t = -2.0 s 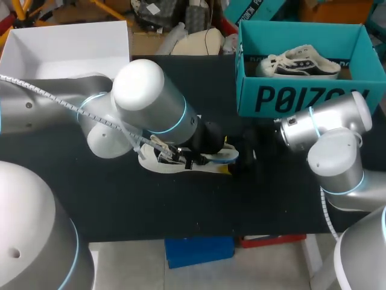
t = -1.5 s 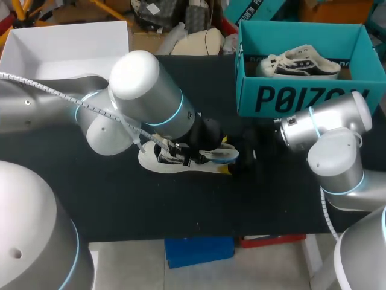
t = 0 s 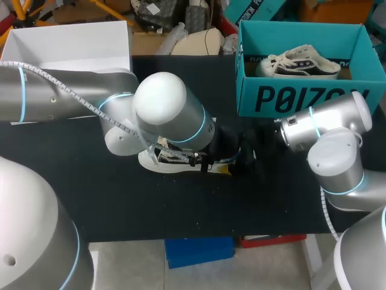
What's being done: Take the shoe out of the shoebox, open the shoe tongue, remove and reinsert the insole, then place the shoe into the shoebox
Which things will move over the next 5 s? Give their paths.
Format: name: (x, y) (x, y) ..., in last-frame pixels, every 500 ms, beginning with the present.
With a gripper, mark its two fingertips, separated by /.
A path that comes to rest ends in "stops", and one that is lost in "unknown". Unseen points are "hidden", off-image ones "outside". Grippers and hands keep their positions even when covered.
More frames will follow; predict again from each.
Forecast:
blue and white insole: (197, 155) (207, 146) (226, 123) (224, 105) (228, 95) (231, 85) (235, 73) (237, 61) stops
robot's left gripper: (222, 156)/(221, 158) (225, 145)/(224, 148) (238, 120)/(238, 122) (233, 92)/(232, 95) (233, 88)/(232, 89) (230, 53)/(229, 54) (232, 32)/(231, 33) (233, 15)/(232, 16) stops
robot's right gripper: (218, 170)/(217, 150) (218, 170)/(217, 150) (218, 170)/(217, 150) (218, 170)/(217, 150) (218, 170)/(217, 150) (218, 170)/(217, 150) (218, 170)/(217, 150) (218, 170)/(217, 150) (220, 170)/(220, 147) (228, 166)/(227, 143) (228, 162)/(226, 138)

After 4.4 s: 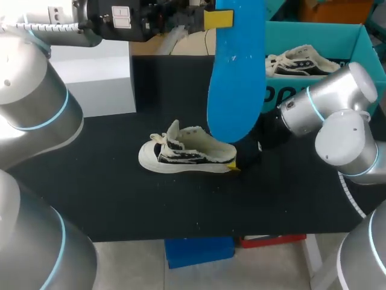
robot's right gripper: (227, 168)/(226, 145) (228, 163)/(227, 139) (225, 159)/(224, 137) (219, 163)/(218, 140) (216, 168)/(215, 144) (214, 170)/(214, 147) (212, 167)/(213, 143) (220, 163)/(220, 139) (221, 165)/(221, 140) (221, 168)/(220, 144) (220, 170)/(219, 146)

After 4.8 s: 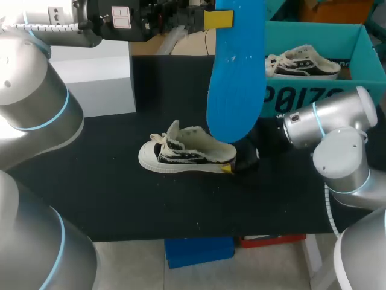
robot's right gripper: (220, 170)/(219, 145) (222, 170)/(221, 146) (228, 158)/(226, 135) (218, 149)/(216, 126) (204, 147)/(202, 124) (195, 146)/(193, 127) (190, 145)/(189, 132) (186, 146)/(186, 138) (185, 145)/(185, 144) (185, 145)/(185, 145) (185, 140)/(185, 140)

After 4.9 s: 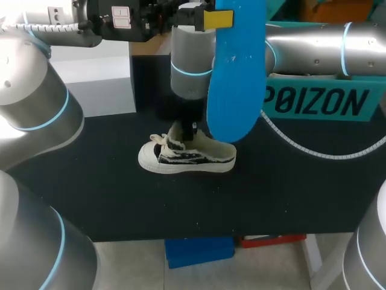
black and white canvas sneaker: (188, 153) (193, 146) (199, 138) (199, 135) (195, 134) (195, 135) (200, 137) stops
robot's right gripper: (185, 145)/(185, 144) (198, 121)/(198, 120) (204, 114)/(204, 114) (206, 123)/(207, 123) (206, 122)/(207, 122) (205, 124)/(205, 124) (210, 129)/(214, 129) (195, 119)/(222, 123) (197, 113)/(225, 120) (198, 107)/(224, 117) (211, 99)/(233, 115)

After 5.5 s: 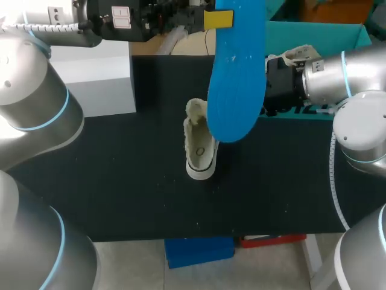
blue and white insole: (237, 60) (237, 60) (240, 73) (235, 97) (230, 114) (226, 132) (212, 154) (212, 160) (205, 167) (197, 150) (195, 135)
robot's left gripper: (233, 16)/(232, 16) (232, 16)/(232, 16) (236, 26)/(235, 28) (235, 83)/(234, 85) (229, 92)/(229, 94) (225, 126)/(224, 129) (208, 157)/(208, 160) (208, 161)/(208, 164) (203, 190)/(203, 192) (197, 182)/(197, 183) (195, 163)/(194, 163)
robot's right gripper: (216, 93)/(231, 112) (222, 89)/(226, 111) (225, 91)/(225, 112) stops

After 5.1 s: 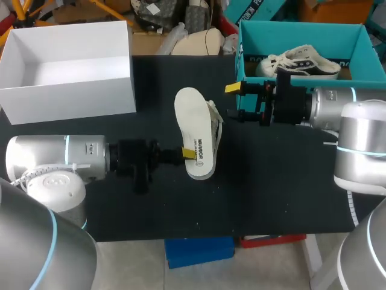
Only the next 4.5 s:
robot's left gripper: (195, 158)/(195, 159) (196, 148)/(196, 149) (195, 150)/(195, 151) (195, 150)/(195, 151) (195, 150)/(195, 151) (195, 150)/(195, 151) (195, 150)/(195, 151) (185, 143)/(180, 151) (181, 128)/(164, 141) (194, 113)/(169, 128)
robot's right gripper: (225, 90)/(225, 111) (225, 90)/(224, 111) (223, 94)/(224, 115) (213, 101)/(216, 125) (201, 106)/(204, 122) (193, 112)/(195, 122) (192, 119)/(193, 120) stops

